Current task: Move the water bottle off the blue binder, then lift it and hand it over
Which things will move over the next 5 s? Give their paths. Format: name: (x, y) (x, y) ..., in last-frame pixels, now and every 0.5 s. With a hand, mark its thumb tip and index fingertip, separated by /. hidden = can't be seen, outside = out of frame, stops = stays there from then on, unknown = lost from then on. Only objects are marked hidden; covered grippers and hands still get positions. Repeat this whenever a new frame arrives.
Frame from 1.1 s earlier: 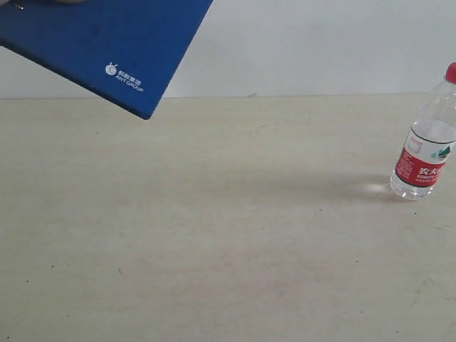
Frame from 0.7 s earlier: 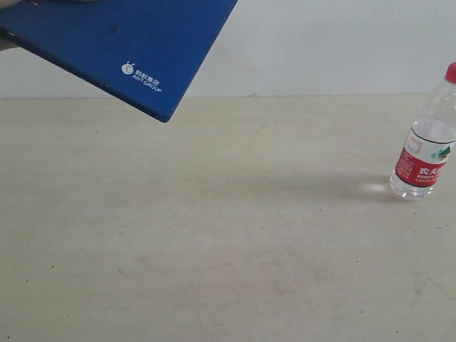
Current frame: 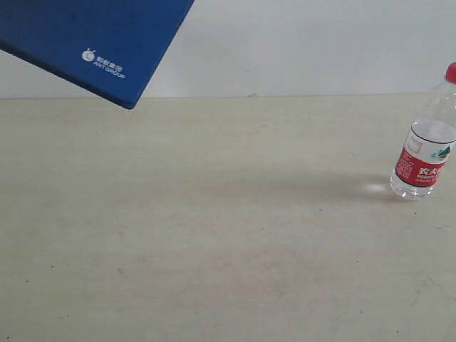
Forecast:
blue binder: (96, 39) (64, 40) (94, 39) (125, 38) (127, 41) (110, 47) (98, 52) (93, 56) (88, 60) (90, 63) (85, 68)
human hand: outside outside outside (93, 0)/(50, 39) outside outside outside outside outside (21, 2)/(4, 36) (19, 16)/(4, 48)

